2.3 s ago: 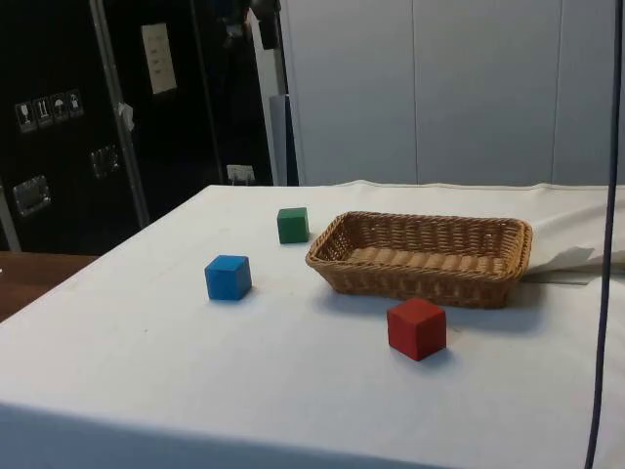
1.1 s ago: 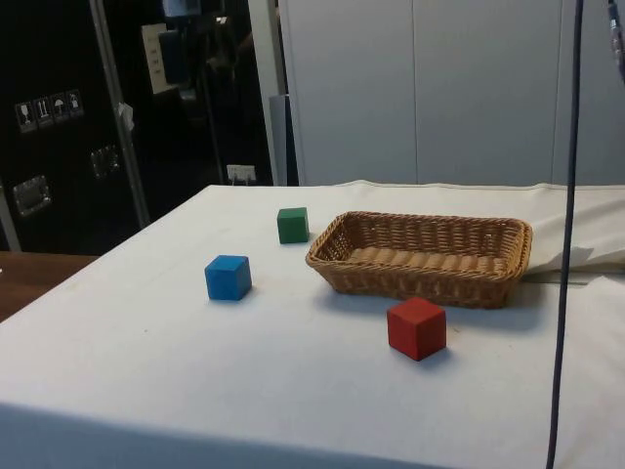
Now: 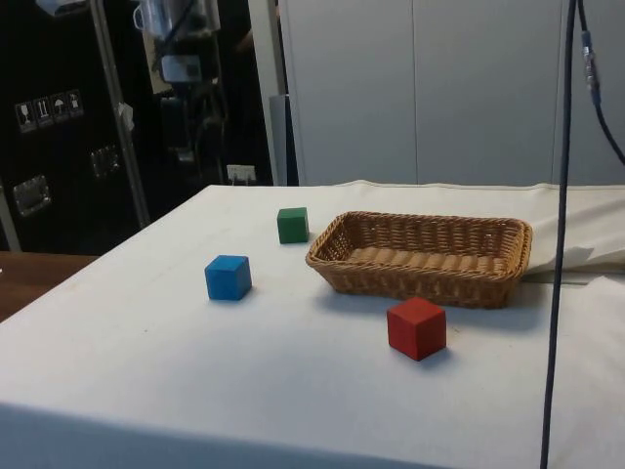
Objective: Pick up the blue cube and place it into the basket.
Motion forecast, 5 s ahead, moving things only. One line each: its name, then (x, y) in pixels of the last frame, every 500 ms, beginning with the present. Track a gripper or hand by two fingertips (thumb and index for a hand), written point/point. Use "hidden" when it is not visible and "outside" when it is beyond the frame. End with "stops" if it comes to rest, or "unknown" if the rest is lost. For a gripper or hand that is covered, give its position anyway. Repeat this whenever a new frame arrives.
blue cube: (228, 278) (228, 278) (228, 278) (228, 278) (228, 278) (228, 278) (228, 278) (228, 278) (228, 278) (228, 277) (228, 265)
robot gripper: (192, 186)/(219, 163) (190, 206)/(217, 182) (190, 231)/(218, 205) (195, 245)/(225, 218) (200, 259)/(231, 231) (205, 273)/(238, 243) (212, 281)/(244, 250) (213, 286)/(244, 255) (215, 288)/(240, 260) (218, 287)/(238, 262) (219, 276)/(239, 250)

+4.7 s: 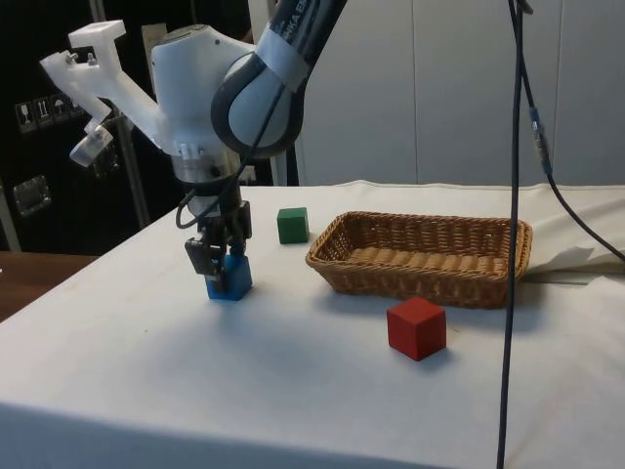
blue cube: (228, 277) (228, 257) (228, 226) (233, 200) (259, 188) (285, 179) (313, 172) (344, 170) (374, 170) (396, 174) (413, 179)
robot gripper: (219, 287)/(238, 262) (220, 268)/(239, 242) (221, 238)/(239, 213) (227, 213)/(245, 190) (252, 200)/(270, 177) (279, 192)/(295, 168) (308, 185)/(322, 161) (339, 182)/(352, 158) (369, 183)/(381, 159) (391, 186)/(402, 162) (409, 191)/(419, 167)

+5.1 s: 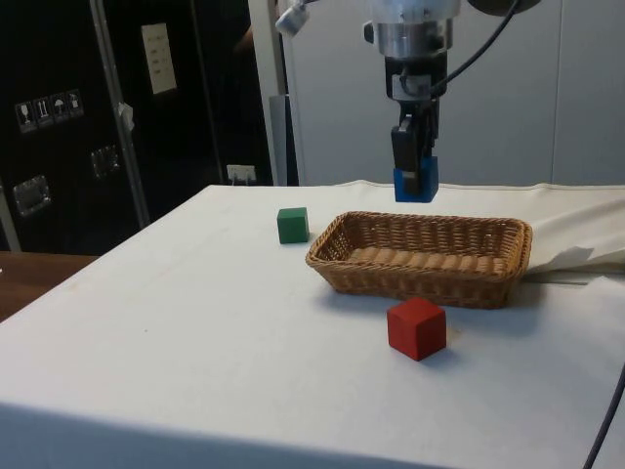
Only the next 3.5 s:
blue cube: (416, 180) (416, 184) (411, 211) (410, 235) (404, 242) (401, 242) (403, 248) (403, 248)
robot gripper: (412, 192)/(423, 168) (411, 196)/(423, 172) (407, 224)/(419, 198) (405, 248)/(417, 223) (399, 254)/(411, 229) (396, 254)/(409, 230) (393, 252)/(413, 229) (376, 233)/(399, 206)
human hand on the left: outside outside outside (237, 110)/(229, 121) (200, 132)/(196, 141) (144, 143)/(141, 150) (149, 145)/(145, 153) (172, 135)/(167, 145)

